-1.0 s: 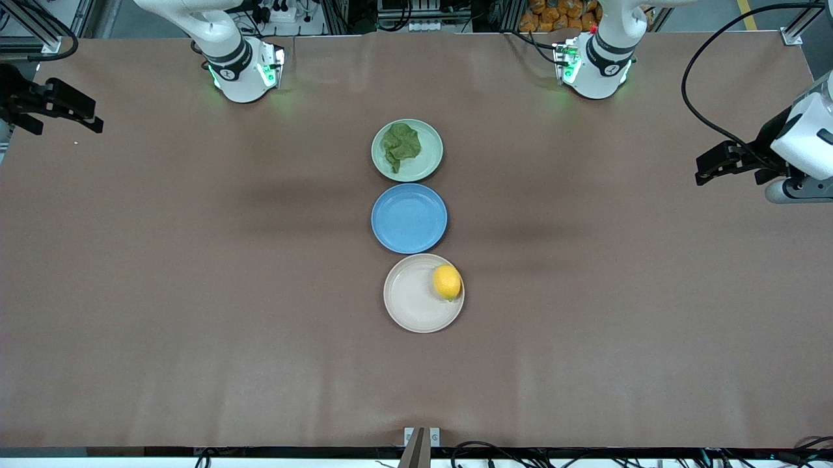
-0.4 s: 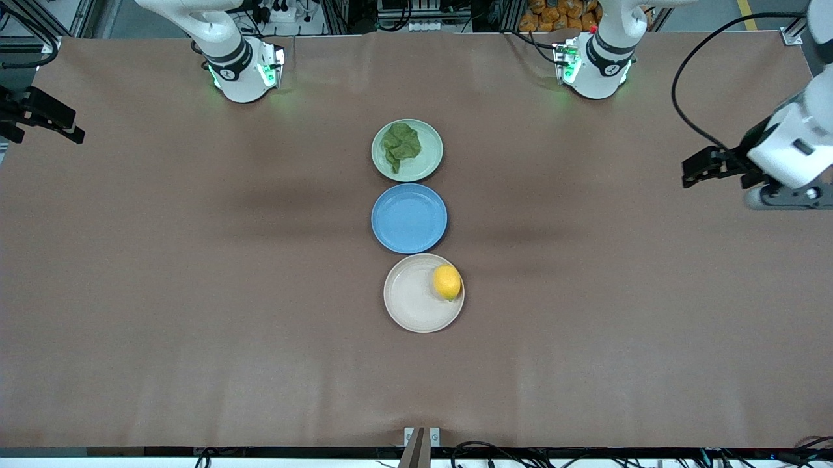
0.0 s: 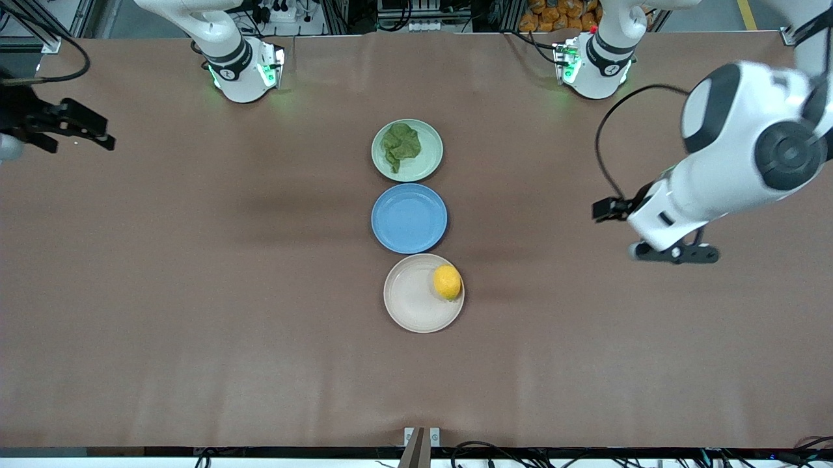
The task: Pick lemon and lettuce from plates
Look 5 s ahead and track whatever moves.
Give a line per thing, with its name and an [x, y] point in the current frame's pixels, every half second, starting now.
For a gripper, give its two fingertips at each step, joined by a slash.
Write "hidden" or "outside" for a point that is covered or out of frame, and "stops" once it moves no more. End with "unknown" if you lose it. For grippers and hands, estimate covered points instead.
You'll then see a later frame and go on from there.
yellow lemon: [446, 282] [446, 282] [446, 282] [446, 282] [446, 282] [446, 282] [443, 285] [443, 286] [471, 289] [513, 282] [563, 275]
green lettuce leaf: [400, 146] [400, 146] [400, 146] [400, 146] [400, 146] [400, 146] [400, 146] [399, 146] [392, 146] [354, 158] [258, 198]
robot's left gripper: [599, 219]/[645, 221] [507, 272]/[546, 265] [454, 299]/[488, 288] [423, 289]/[455, 279] [427, 291]/[459, 280] [428, 290]/[459, 280] [428, 289]/[458, 279] [429, 288]/[452, 280] [442, 296]/[466, 286] [496, 289]/[522, 279] [553, 281]/[580, 275]
robot's right gripper: [61, 151]/[113, 149] [192, 146]/[241, 143] [337, 128]/[378, 124] [383, 126]/[418, 121] [393, 139]/[423, 135] [392, 149]/[420, 145] [392, 152]/[417, 148] [401, 154]/[404, 153] [404, 154]/[404, 154] [358, 159]/[358, 159] [253, 209]/[253, 209]

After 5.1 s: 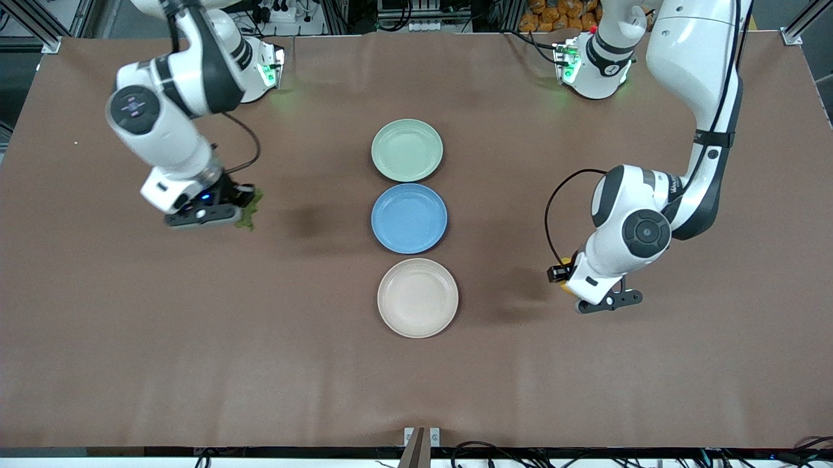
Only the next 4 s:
yellow lemon: [570, 274] [585, 263] [574, 263] stops
green lettuce leaf: [242, 205] [223, 244] [216, 254] [226, 249] stops
robot's left gripper: [557, 279]/[584, 274] [573, 263]/[599, 261] [569, 257]/[603, 257] [577, 259]/[614, 259] [617, 252]/[660, 250] [670, 216]/[719, 213] [692, 176]/[747, 179] [694, 167]/[750, 170] [694, 166]/[751, 168]
robot's right gripper: [238, 215]/[239, 215] [214, 253]/[215, 253] [203, 262]/[204, 262] [190, 269]/[211, 267] [156, 269]/[194, 266] [117, 254]/[159, 252] [81, 232]/[127, 232] [51, 209]/[103, 207] [27, 189]/[83, 187]

